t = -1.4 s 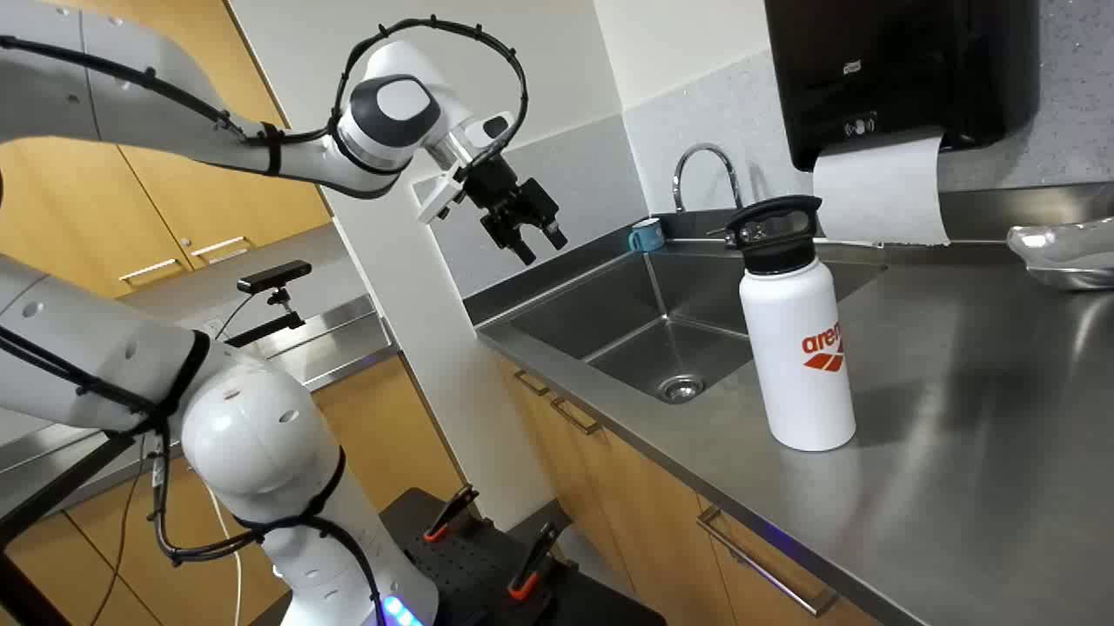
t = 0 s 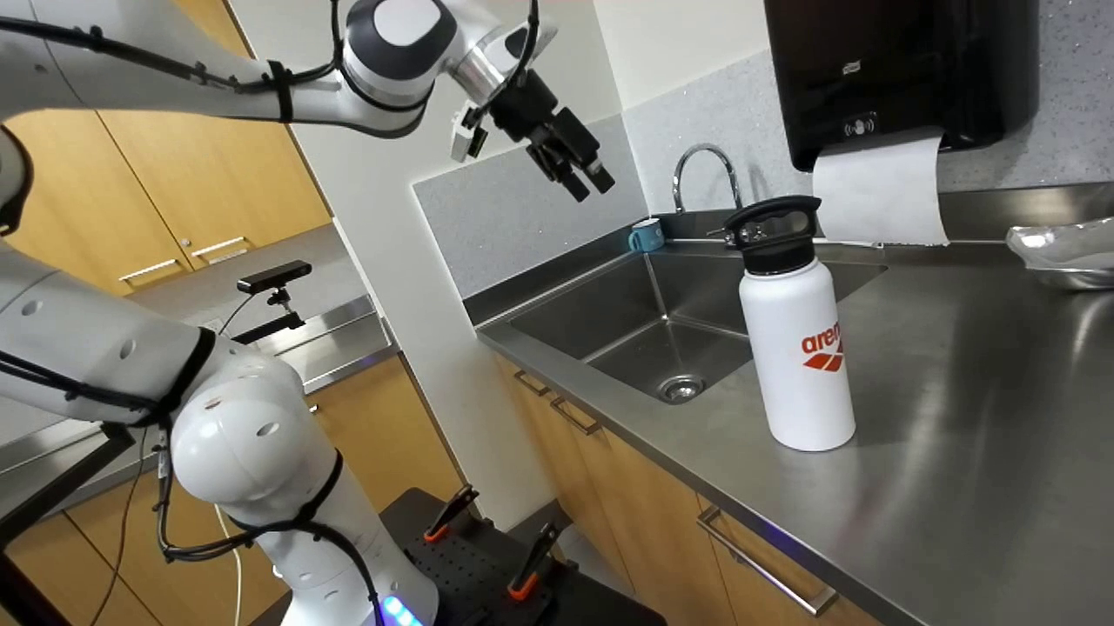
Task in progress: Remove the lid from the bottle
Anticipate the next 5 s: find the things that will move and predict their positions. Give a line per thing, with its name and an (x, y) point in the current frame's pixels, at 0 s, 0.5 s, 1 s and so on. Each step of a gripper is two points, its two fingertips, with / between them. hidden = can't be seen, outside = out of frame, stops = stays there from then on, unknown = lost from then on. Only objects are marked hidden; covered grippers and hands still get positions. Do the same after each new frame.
black bottle lid: (775, 235) (774, 235) (769, 233) (768, 232) (768, 231) (768, 231) (768, 231) (771, 222) (774, 184) (825, 164) (891, 215)
gripper: (608, 189)/(584, 198) (686, 138)/(668, 142) (729, 181)/(729, 164) (735, 200)/(747, 171) (745, 211)/(756, 182) (749, 227)/(758, 202) (758, 228)/(761, 219) (762, 218)/(763, 213) (765, 181)/(767, 177) (794, 143)/(795, 139) (901, 195)/(901, 188)

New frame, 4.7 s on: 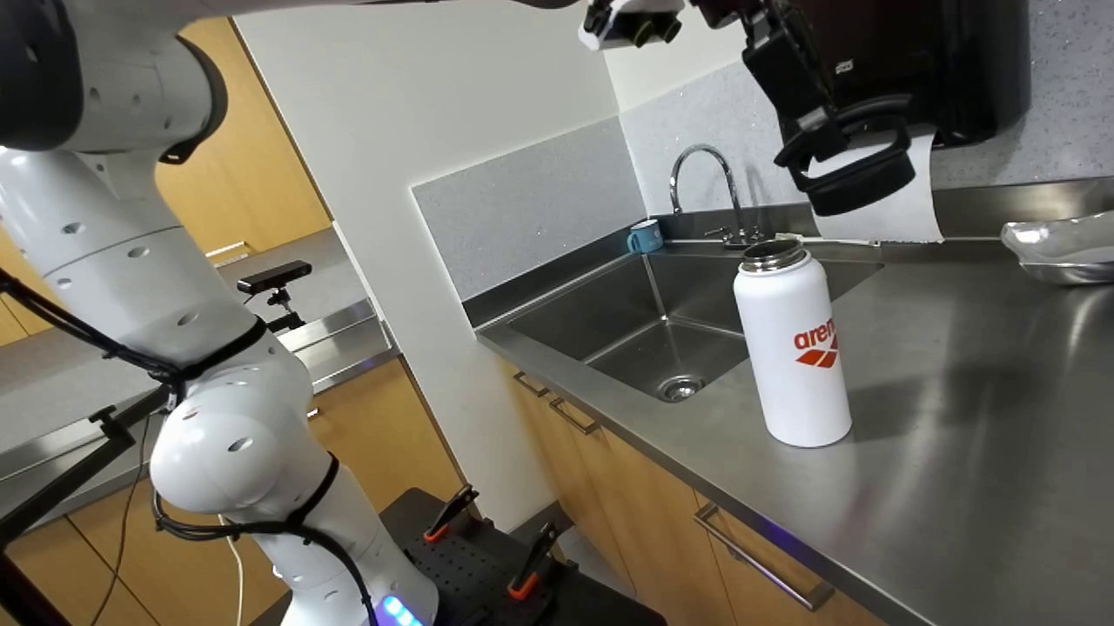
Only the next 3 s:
black bottle lid: (853, 156) (923, 266) (960, 348) (981, 417) (1001, 485) stops
gripper: (836, 153)/(837, 148) (930, 252)/(928, 242) (943, 361)/(939, 348) (966, 433)/(960, 418) (991, 476)/(983, 461) (1041, 458)/(1010, 409) (1058, 301)/(993, 243)

